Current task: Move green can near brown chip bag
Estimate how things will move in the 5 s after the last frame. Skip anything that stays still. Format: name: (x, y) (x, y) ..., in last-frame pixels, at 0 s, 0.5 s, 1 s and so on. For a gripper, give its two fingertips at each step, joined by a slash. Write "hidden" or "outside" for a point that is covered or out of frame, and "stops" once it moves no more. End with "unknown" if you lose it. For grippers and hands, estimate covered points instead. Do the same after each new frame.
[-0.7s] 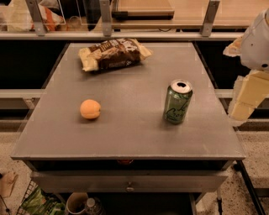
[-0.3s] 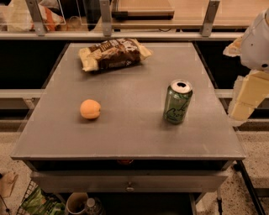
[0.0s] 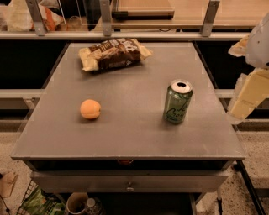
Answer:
green soda can: (178, 102) (178, 102) (178, 102) (178, 102) (178, 102) (178, 102) (178, 102) (178, 102) (178, 102) (178, 102) (177, 94)
robot gripper: (232, 121)/(230, 51) (229, 123)/(245, 64) (225, 128)/(247, 73) (222, 134)/(241, 80) (218, 141)/(235, 87) (208, 138)/(231, 83) (196, 131)/(222, 80) (181, 128)/(208, 81) (169, 123)/(195, 82) (162, 114)/(182, 85) (161, 100)/(177, 79)

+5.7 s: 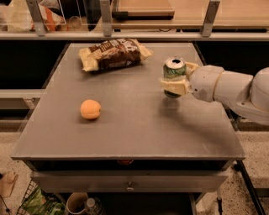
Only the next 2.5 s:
green soda can: (174, 78) (168, 68) (162, 58) (160, 57) (157, 56) (156, 55)
robot gripper: (161, 83)/(174, 64) (155, 72)/(168, 56) (150, 62)/(162, 49) (147, 60)/(159, 48) (144, 58)/(156, 47) (142, 57)/(154, 47)

